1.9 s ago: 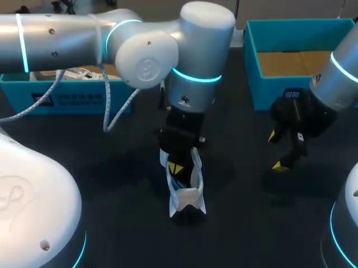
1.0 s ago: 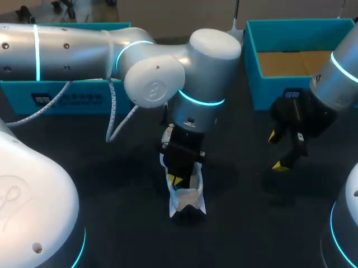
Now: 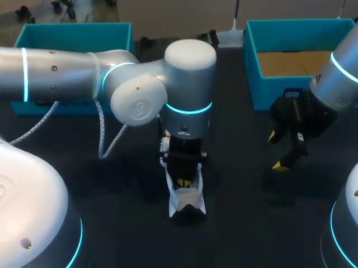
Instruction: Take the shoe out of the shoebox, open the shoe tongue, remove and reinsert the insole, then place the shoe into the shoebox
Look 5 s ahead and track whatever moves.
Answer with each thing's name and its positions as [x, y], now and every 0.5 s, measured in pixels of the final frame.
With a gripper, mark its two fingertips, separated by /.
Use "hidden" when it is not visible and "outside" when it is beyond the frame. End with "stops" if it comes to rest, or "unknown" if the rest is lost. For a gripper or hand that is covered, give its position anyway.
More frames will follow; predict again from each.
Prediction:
robot's left gripper: [184, 185]/[184, 185] [176, 178]/[175, 178] [170, 185]/[170, 185] [177, 186]/[176, 186] [183, 182]/[183, 182] [187, 197]/[187, 197] [184, 185]/[184, 185] [173, 184]/[173, 184] [181, 188]/[180, 188] [185, 184]/[185, 184] [184, 192]/[184, 192]

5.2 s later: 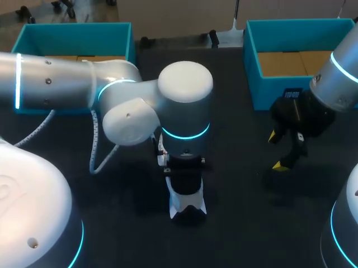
robot's left gripper: [184, 188]/[184, 188] [179, 176]/[179, 176] [184, 176]/[172, 178] [192, 171]/[163, 178] [192, 162]/[162, 169] [188, 147]/[159, 156] [182, 132]/[161, 137] [182, 155]/[172, 157] [189, 159]/[178, 161] [190, 164]/[177, 167] [192, 156]/[161, 170]

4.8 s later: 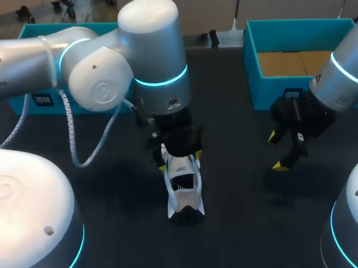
white sneaker with black heel: [181, 173] [181, 173] [181, 173] [181, 173] [181, 173] [181, 173] [181, 173] [181, 170] [183, 161] [181, 134] [163, 87]
robot's left gripper: [193, 158]/[167, 169] [193, 157]/[163, 174] [182, 154]/[162, 180] [179, 168]/[176, 198] [186, 177]/[187, 207] [183, 185]/[189, 215] [185, 193]/[189, 220] [187, 203]/[189, 217] [187, 205]/[188, 210] [182, 179]/[182, 184] [159, 127]/[158, 132]

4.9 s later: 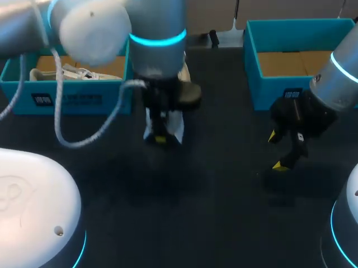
white sneaker with black heel: [167, 96] [147, 51] [129, 28] [99, 19] [68, 10] [47, 4] [40, 3] [32, 1] [46, 2] [54, 7] [56, 13]
robot's left gripper: [163, 137]/[162, 142] [136, 85]/[135, 89] [116, 56]/[114, 59] [91, 43]/[89, 46] [40, 27]/[38, 30] [35, 21]/[33, 24] [14, 1]/[13, 4] outside outside/[1, 1] [2, 5]/outside [9, 14]/[4, 14]

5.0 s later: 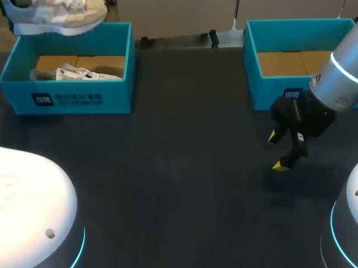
white sneaker with black heel: [56, 13] [62, 22] [70, 41] [68, 38] [71, 39] [75, 43] [76, 46] [79, 47] [82, 51] [83, 53] [83, 54]
black insole: hidden hidden hidden hidden hidden [73, 50] [74, 51] [77, 53] [80, 56] stops
robot's left gripper: [9, 14]/[4, 14] [15, 23]/[10, 22] [24, 39]/[18, 38] [23, 37]/[17, 36] [28, 37]/[23, 36] [32, 46]/[27, 46] [34, 47]/[29, 46] [38, 48]/[33, 47] [43, 49]/[38, 49] [44, 55]/[39, 54] [46, 55]/[41, 54]

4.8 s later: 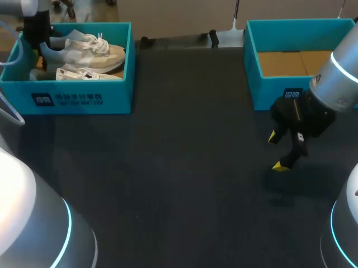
robot's left gripper: [44, 55]/[40, 55] [50, 55]/[39, 53] [56, 52]/[35, 50] [55, 42]/[29, 42] [46, 36]/[19, 36] [40, 49]/[11, 50] [39, 53]/[10, 54] [42, 71]/[14, 71] [46, 77]/[18, 79] [48, 83]/[21, 84] [47, 88]/[24, 89]

